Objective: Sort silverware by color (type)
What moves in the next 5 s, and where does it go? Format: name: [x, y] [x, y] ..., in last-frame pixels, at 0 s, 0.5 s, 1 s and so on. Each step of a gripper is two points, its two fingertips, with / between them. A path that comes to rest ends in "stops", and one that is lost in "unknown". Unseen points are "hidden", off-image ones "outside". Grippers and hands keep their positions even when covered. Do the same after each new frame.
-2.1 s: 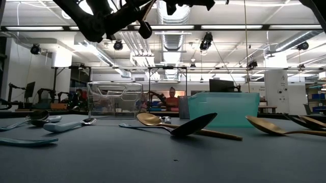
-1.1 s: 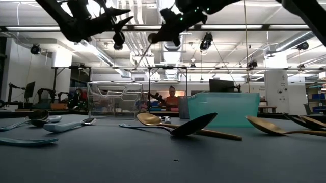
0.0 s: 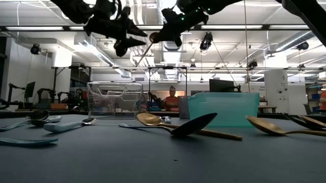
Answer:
gold spoon: [147, 48] [148, 48] [148, 48] [148, 48] [138, 59] [127, 73] [122, 86] [124, 95] [123, 103] [122, 112] [121, 115]
robot's left gripper: [146, 44]/[147, 37] [151, 49]/[152, 41] [153, 50]/[154, 47] [154, 47]/[154, 46] [154, 47]/[154, 47] [131, 72]/[131, 72] [124, 89]/[124, 89] [129, 99]/[129, 99] [128, 103]/[128, 103] [127, 104]/[127, 104] [125, 105]/[127, 103]
robot's right gripper: [154, 39]/[154, 39] [154, 39]/[154, 39] [154, 39]/[154, 39] [154, 39]/[154, 39] [154, 37]/[156, 41] [158, 40]/[161, 44] [160, 42]/[162, 46] [164, 33]/[166, 38] [165, 28]/[168, 33] stops

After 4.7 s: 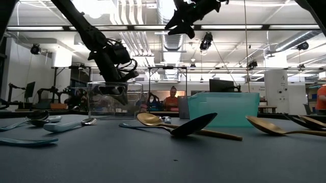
robot's left gripper: [126, 104]/[127, 104] [127, 99]/[129, 98] [135, 65]/[136, 63] [138, 42]/[139, 40] [123, 17]/[124, 14] [127, 5]/[127, 2] [127, 7]/[128, 4] stops
robot's right gripper: [165, 28]/[168, 33] [166, 30]/[169, 34] [174, 35]/[176, 41] [179, 24]/[182, 32] outside/[186, 1] outside [312, 5]/[308, 16] outside outside outside outside

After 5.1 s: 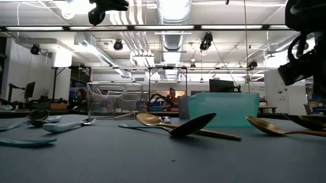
dark blue metal spoon: [315, 126] [314, 114] [313, 103] [288, 52] [241, 39] [203, 46] [184, 62] [190, 77] [195, 83] [199, 88] [199, 94]
robot's left gripper: [127, 9]/[128, 6] [127, 9]/[128, 7] [127, 9]/[128, 7] [127, 9]/[128, 6] [128, 8]/[128, 5] [125, 5]/[125, 2] [122, 1]/outside outside [121, 6]/[122, 4] stops
robot's right gripper: outside outside outside [284, 51]/[284, 51] [223, 38]/[223, 38] [189, 45]/[189, 45] [174, 63]/[174, 63] [192, 79]/[192, 79] [199, 84]/[198, 84] [196, 88]/[196, 88] [199, 97]/[199, 97]

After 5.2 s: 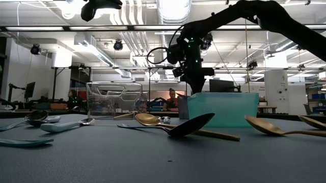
dark blue metal spoon: [199, 97] [199, 101] [199, 103] [199, 104] hidden hidden hidden hidden hidden hidden hidden
robot's left gripper: [121, 7]/[122, 5] [121, 7]/[122, 5] [121, 7]/[122, 5] [121, 7]/[122, 5] [121, 7]/[122, 5] [121, 7]/[122, 5] [116, 22]/[117, 20] [98, 51]/[100, 49] [95, 53]/[96, 51] [108, 32]/[108, 29] [123, 7]/[123, 3]
robot's right gripper: [197, 98]/[197, 98] [199, 101]/[199, 101] [198, 102]/[198, 102] [199, 102]/[198, 102] [199, 102]/[198, 102] [199, 101]/[199, 101] [194, 76]/[195, 76] [195, 45]/[196, 45] [200, 22]/[201, 23] outside outside

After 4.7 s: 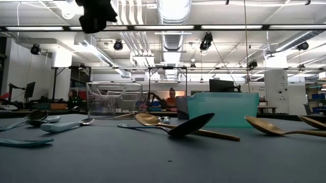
spoon with thick light blue handle: [67, 125] [67, 125] [67, 125] [67, 125] [67, 125] [67, 125] [67, 125] [65, 125] [62, 125] [60, 125] [54, 110]
robot's left gripper: [116, 19]/[116, 16] [133, 3]/outside [127, 28]/[126, 25] [79, 83]/[80, 82] [88, 89]/[92, 87] [84, 92]/[96, 89] [79, 105]/[92, 101] [71, 122]/[84, 120] [70, 126]/[81, 125] [72, 127]/[76, 126] [72, 116]/[72, 116]

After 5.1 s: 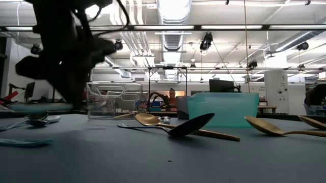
spoon with thick light blue handle: [53, 107] [110, 34] [132, 3] hidden hidden hidden hidden hidden hidden [196, 10] [216, 44]
robot's left gripper: [79, 105]/[79, 105] [127, 19]/[127, 19] outside outside outside outside outside outside outside outside outside
robot's right gripper: outside outside outside outside outside outside outside outside outside [197, 18]/[197, 18] [205, 47]/[205, 47]

